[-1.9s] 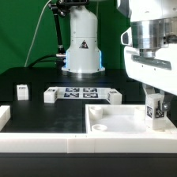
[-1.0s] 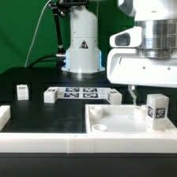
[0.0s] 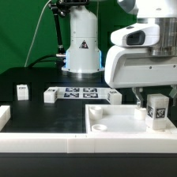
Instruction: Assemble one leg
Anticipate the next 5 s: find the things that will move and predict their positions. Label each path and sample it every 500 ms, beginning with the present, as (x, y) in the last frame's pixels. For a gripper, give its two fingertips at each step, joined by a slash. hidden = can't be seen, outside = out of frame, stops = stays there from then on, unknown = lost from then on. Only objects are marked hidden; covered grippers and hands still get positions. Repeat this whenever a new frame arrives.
gripper: (145, 107)/(166, 105) (149, 107)/(163, 106) (149, 106)/(163, 108) (151, 105)/(159, 110) (150, 104)/(163, 111) (145, 104)/(173, 110) (140, 107)/(174, 107) (143, 108)/(169, 106) (149, 107)/(164, 108) (148, 107)/(162, 109) (151, 106)/(160, 110)

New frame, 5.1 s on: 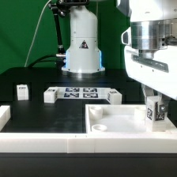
gripper: (152, 106)/(160, 110) (152, 105)/(160, 111) (145, 104)/(171, 112) (142, 107)/(175, 109) (141, 108)/(174, 107) (149, 108)/(164, 108) (148, 107)/(163, 109) (149, 106)/(159, 110) (151, 106)/(157, 110) (143, 104)/(167, 111) (140, 107)/(173, 110)

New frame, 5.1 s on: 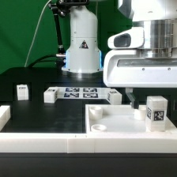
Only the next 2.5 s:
white table leg with tags: (156, 115) (156, 115) (155, 114) (153, 114) (149, 114) (146, 114)
white square tabletop: (126, 122) (126, 122) (125, 121) (123, 121) (121, 120) (119, 120)
gripper: (139, 108)/(173, 109) (138, 110)/(171, 108) (147, 109)/(162, 109) (145, 108)/(160, 109) (138, 108)/(155, 110) (131, 107)/(163, 111)

